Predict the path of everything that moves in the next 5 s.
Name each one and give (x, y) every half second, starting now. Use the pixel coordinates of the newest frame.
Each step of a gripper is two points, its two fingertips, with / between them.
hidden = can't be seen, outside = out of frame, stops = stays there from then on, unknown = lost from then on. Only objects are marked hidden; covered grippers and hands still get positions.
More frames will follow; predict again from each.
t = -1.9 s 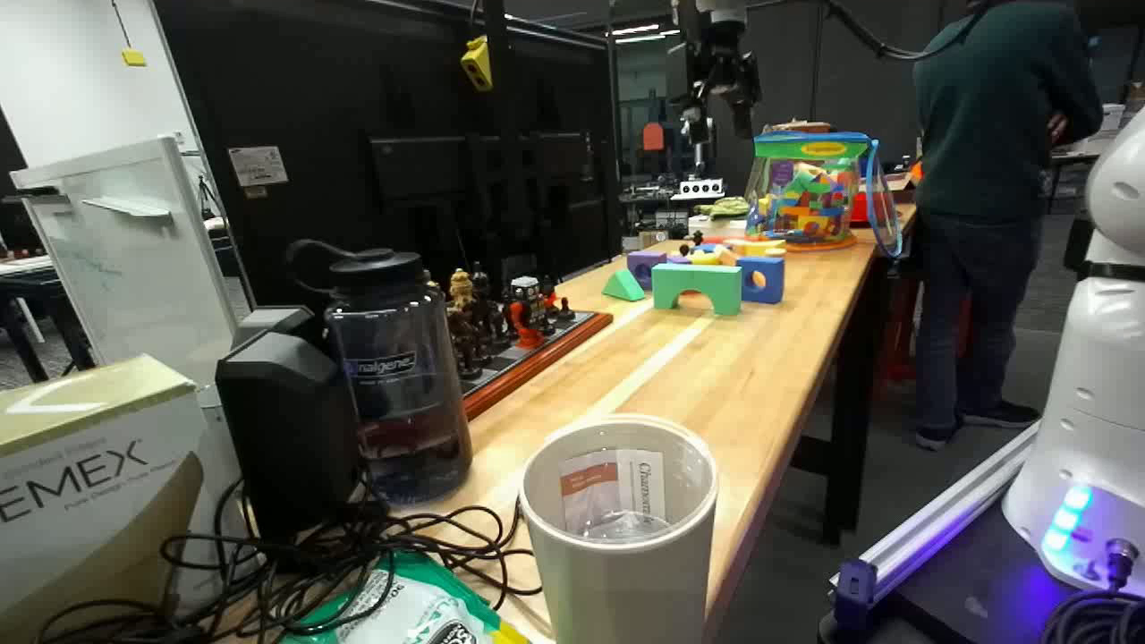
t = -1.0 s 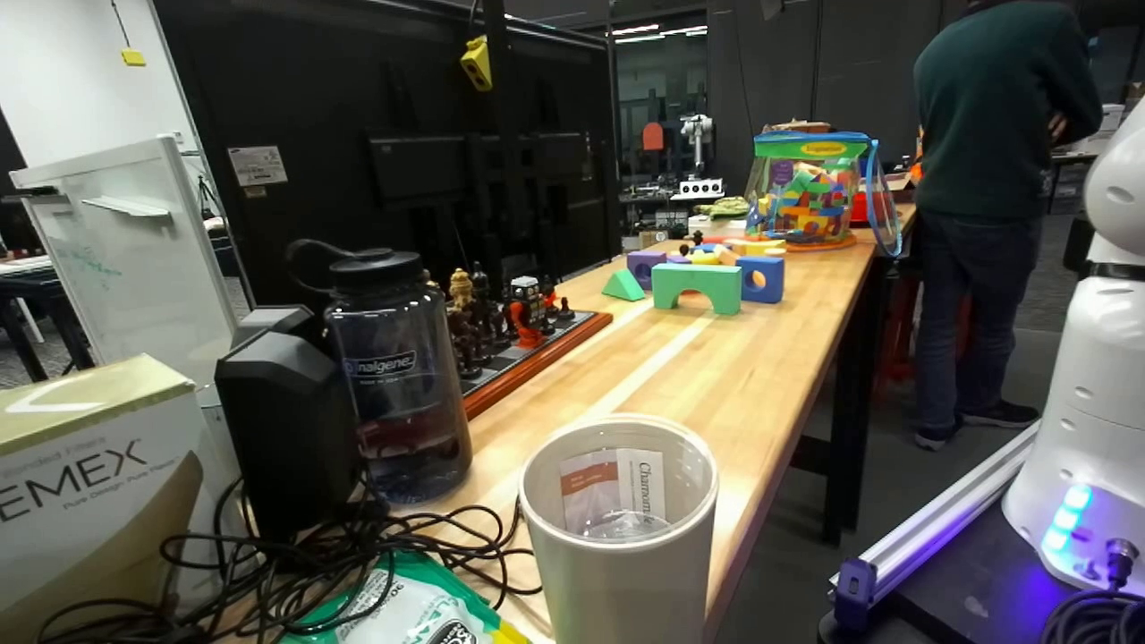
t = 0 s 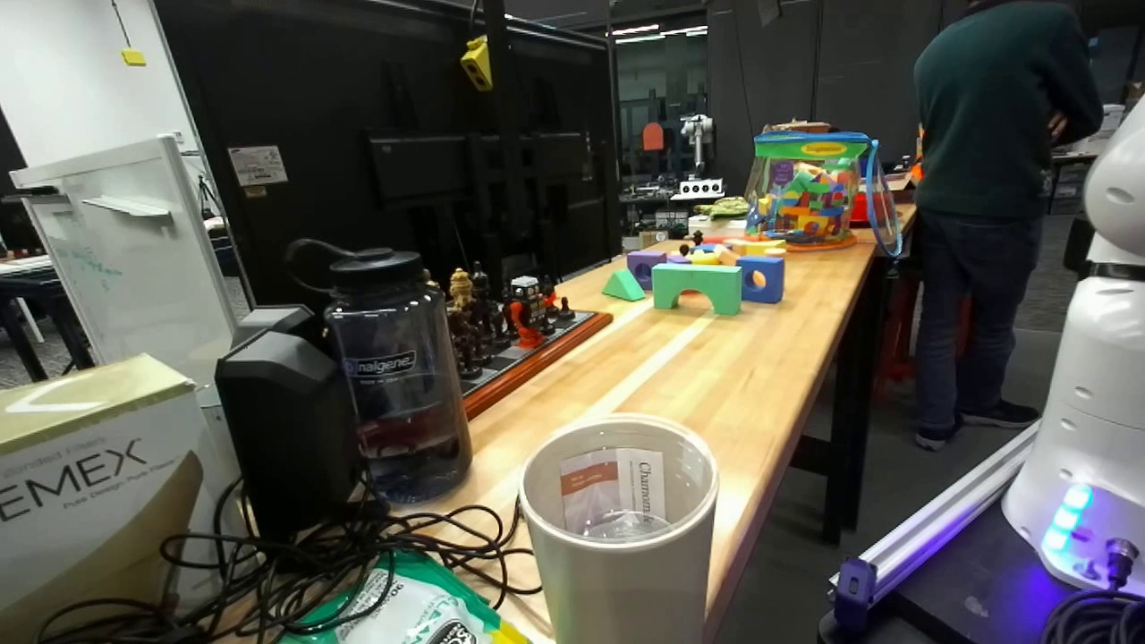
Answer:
gripper: (771, 27)/(716, 7) (771, 27)/(716, 7) (771, 27)/(716, 7) (771, 27)/(716, 7) (771, 27)/(716, 7) (771, 27)/(716, 7) (771, 27)/(716, 7) (768, 34)/(713, 15) (776, 43)/(721, 27) (777, 65)/(723, 51) (737, 90)/(689, 75)

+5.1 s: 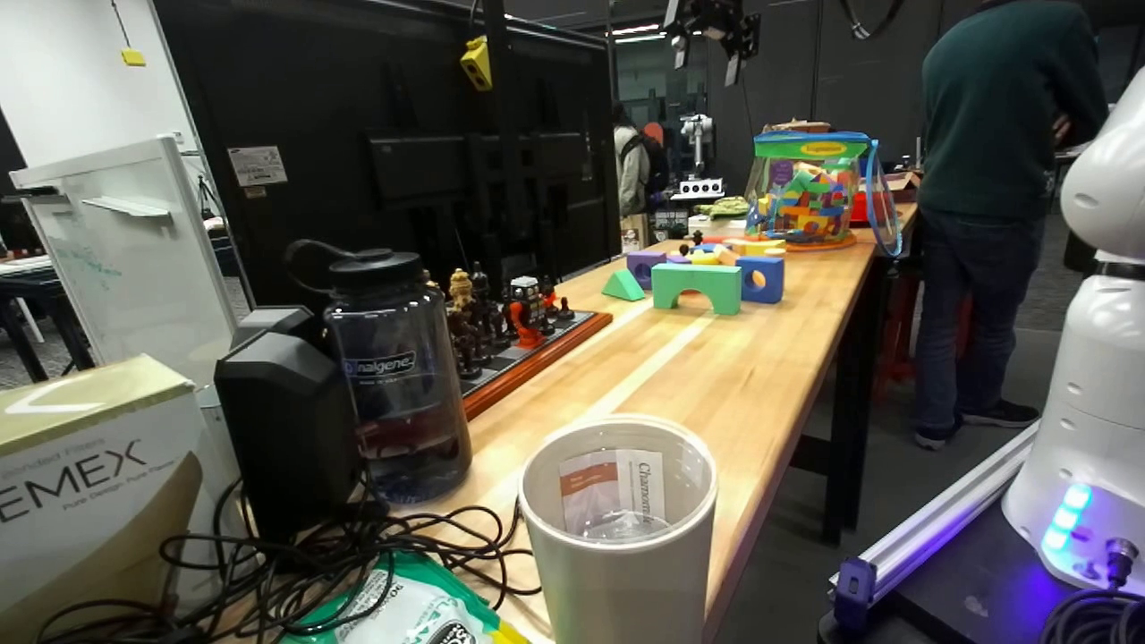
gripper: (729, 90)/(683, 74) (751, 93)/(708, 82) (794, 102)/(752, 98) (815, 103)/(779, 105) (806, 119)/(777, 125) (800, 142)/(772, 146) (800, 142)/(771, 146) (800, 142)/(771, 146) (800, 143)/(771, 148) (788, 138)/(759, 144) (769, 159)/(743, 166)

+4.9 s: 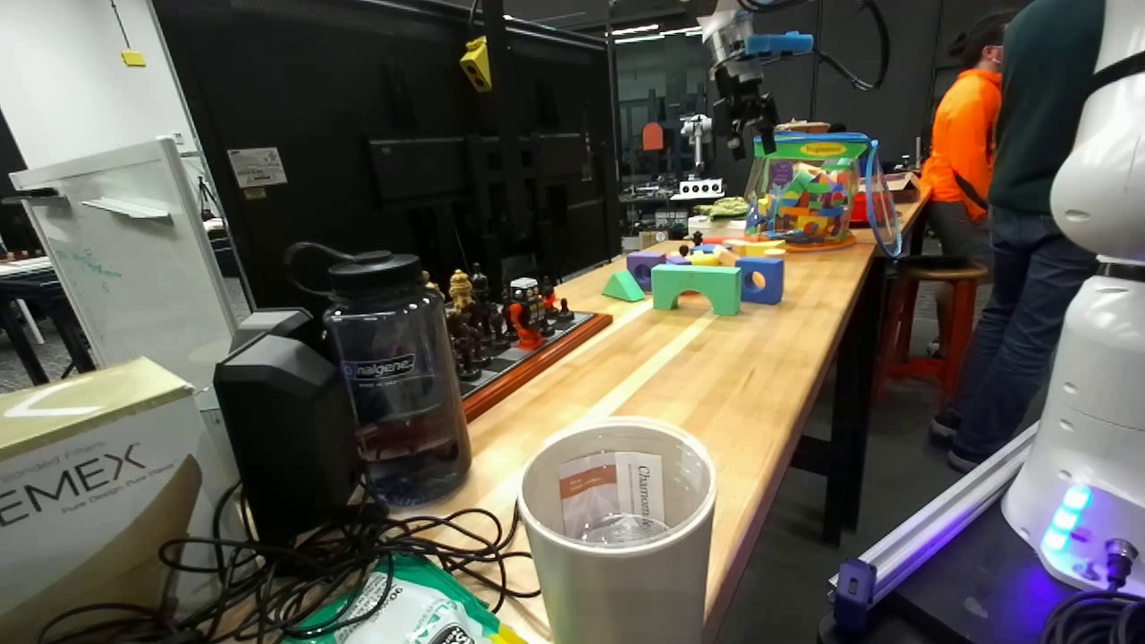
gripper: (771, 155)/(744, 161) (764, 188)/(738, 195) (756, 209)/(731, 217) (756, 234)/(732, 243) (753, 249)/(730, 259) (761, 248)/(738, 258) (764, 251)/(740, 260) (761, 249)/(738, 259) (766, 242)/(742, 252) (773, 251)/(748, 261) (772, 254)/(747, 265)

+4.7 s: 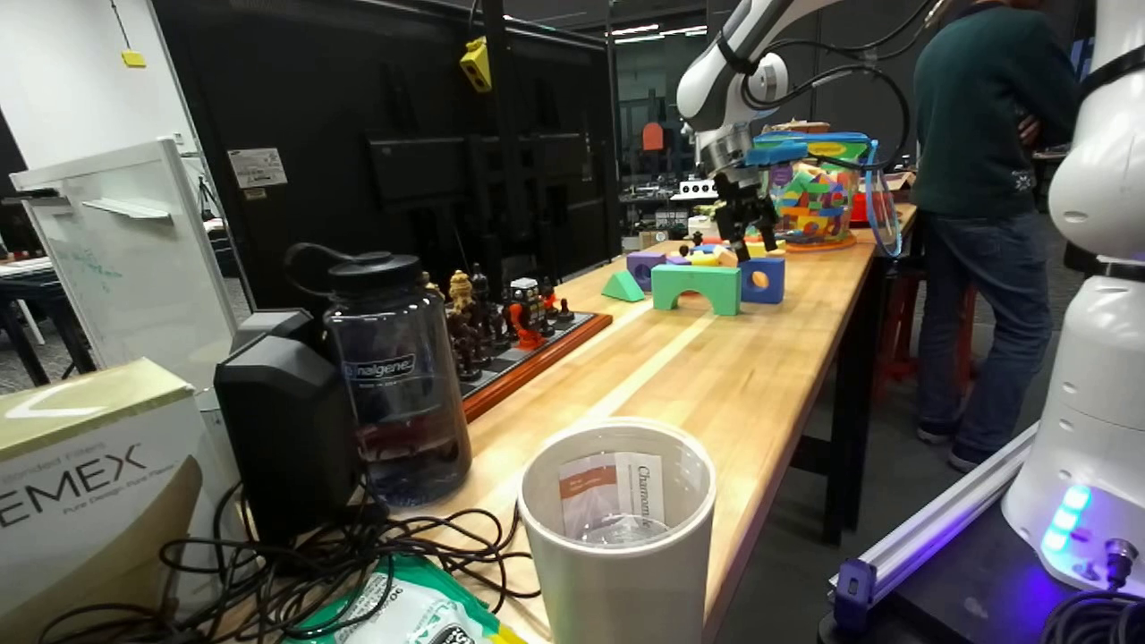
blue foam block with round hole: (760, 279) (760, 279) (760, 279) (760, 279) (760, 279) (761, 280) (762, 281) (762, 279) (764, 273) (771, 254) (770, 238)
gripper: (773, 252)/(748, 262) (770, 255)/(746, 265) (769, 256)/(743, 266) (769, 257)/(742, 268) (767, 259)/(738, 268) (764, 261)/(734, 269) (760, 272)/(742, 275) (759, 273)/(746, 276) (761, 267)/(747, 269) (769, 249)/(756, 251) (772, 229)/(758, 233)

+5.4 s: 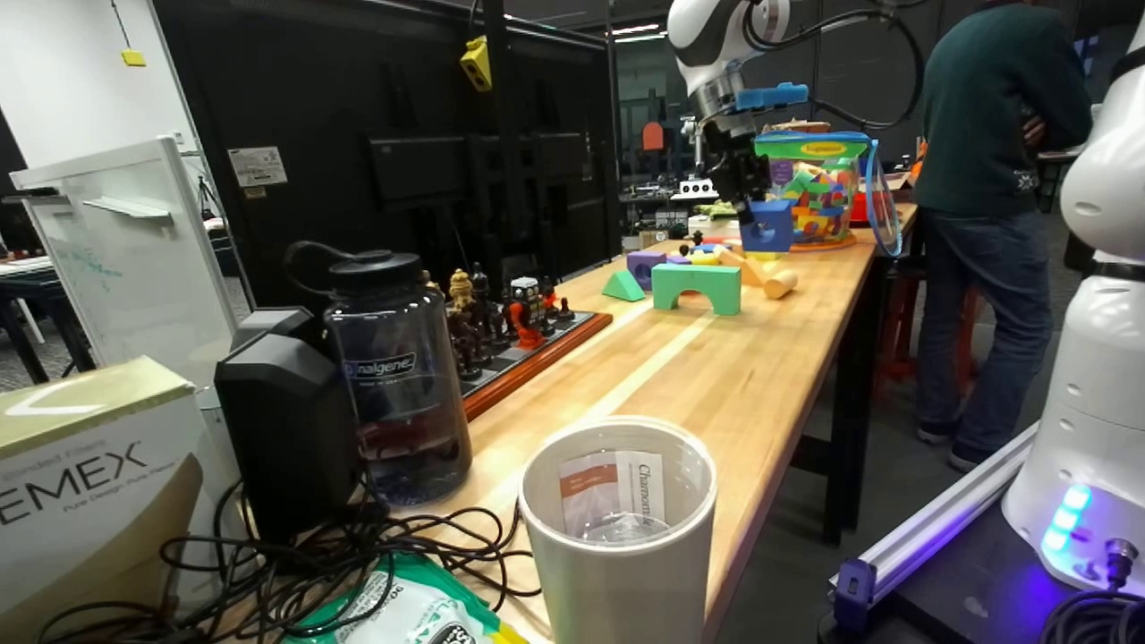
blue foam block with round hole: (767, 225) (759, 225) (751, 224) (743, 224) (734, 225) (727, 225) (723, 227) (717, 230) (715, 234) stops
gripper: (764, 220)/(751, 226) (755, 212)/(742, 217) (744, 215)/(731, 221) (739, 218)/(727, 224) (730, 219)/(719, 226) (722, 221)/(715, 226) (721, 223)/(713, 226) (714, 224)/(703, 225) (713, 229)/(701, 229) stops

